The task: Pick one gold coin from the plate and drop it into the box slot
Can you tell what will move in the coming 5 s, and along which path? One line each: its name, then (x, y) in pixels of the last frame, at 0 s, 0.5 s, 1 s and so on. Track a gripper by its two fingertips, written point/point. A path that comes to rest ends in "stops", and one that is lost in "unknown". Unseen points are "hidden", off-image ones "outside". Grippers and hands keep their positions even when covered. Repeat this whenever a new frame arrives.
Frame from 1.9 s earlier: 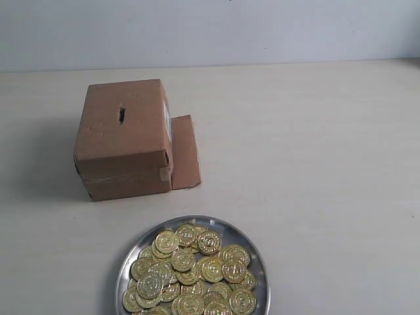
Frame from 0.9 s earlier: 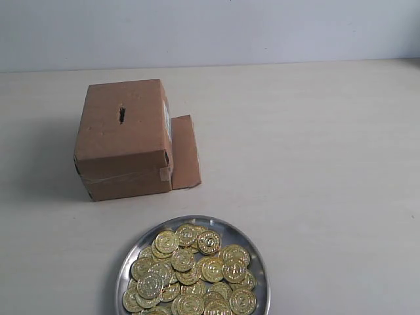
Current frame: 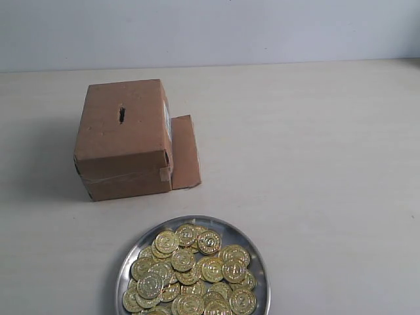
robot's right gripper: outside outside outside outside (285, 22)/(285, 22) (244, 121)/(244, 120) (212, 229)/(212, 228) (184, 280)/(193, 242) (157, 296)/(157, 250) (161, 296)/(149, 261) (168, 296)/(149, 266)

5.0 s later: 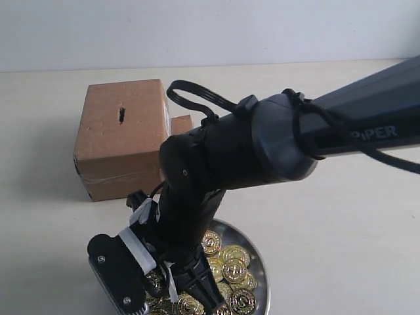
gold coin: (150, 285) (150, 285) (146, 283) (142, 281) (140, 280) hidden hidden hidden hidden hidden (143, 233)
robot's left gripper: outside outside outside outside outside outside outside outside outside outside (26, 301)/(21, 288)
robot's right gripper: (168, 296)/(149, 266) (159, 298)/(140, 270) (157, 296)/(138, 269) (151, 297)/(140, 262) (149, 295)/(141, 264) (143, 286)/(135, 254) (149, 299)/(141, 262) (155, 307)/(146, 270) (163, 301)/(153, 265) (161, 282)/(151, 246) (146, 255)/(137, 215)

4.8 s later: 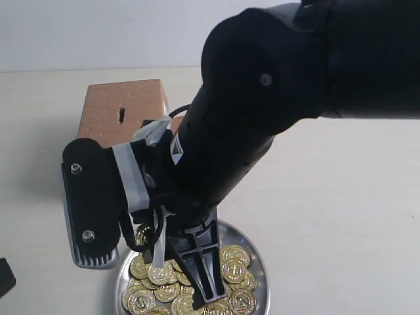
gold coin: (146, 236) (139, 230) (133, 224) (130, 218) (127, 211) (124, 206) (122, 205) (120, 204) (119, 196) (94, 133) (64, 62)
robot's left gripper: (16, 277)/(16, 275) (28, 304)/(18, 284) (53, 278)/(64, 257) (95, 230)/(115, 210) (99, 236)/(118, 216) (110, 237)/(131, 219) (124, 223)/(141, 207) (133, 213)/(134, 212) (132, 222)/(132, 222) (113, 124)/(114, 124) (63, 71)/(64, 71)
robot's right gripper: (151, 261)/(142, 222) (138, 254)/(131, 211) (138, 252)/(130, 209) (138, 252)/(130, 209) (123, 244)/(118, 201) (120, 242)/(115, 199) (118, 241)/(114, 197) (118, 239)/(114, 195) (123, 240)/(120, 179) (170, 106)/(172, 97) (186, 85)/(186, 85)

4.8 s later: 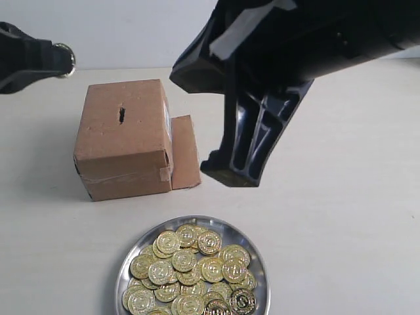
gold coin: (61, 60) (70, 64) (78, 67) (99, 83) (118, 101) (120, 106) (121, 112) (159, 138) (175, 149) stops
robot's left gripper: (69, 60)/(70, 60) (75, 69)/(76, 69) (76, 77)/(77, 77) (111, 86)/(112, 86) (122, 108)/(123, 108) (125, 113)/(126, 113) (116, 112)/(140, 110) (109, 31)/(110, 31) outside outside outside
robot's right gripper: (180, 80)/(181, 80) (185, 88)/(185, 87) (176, 98)/(176, 97) (174, 99)/(175, 98) (170, 102)/(170, 101) (164, 106)/(164, 105) (164, 106)/(164, 105) outside outside stops

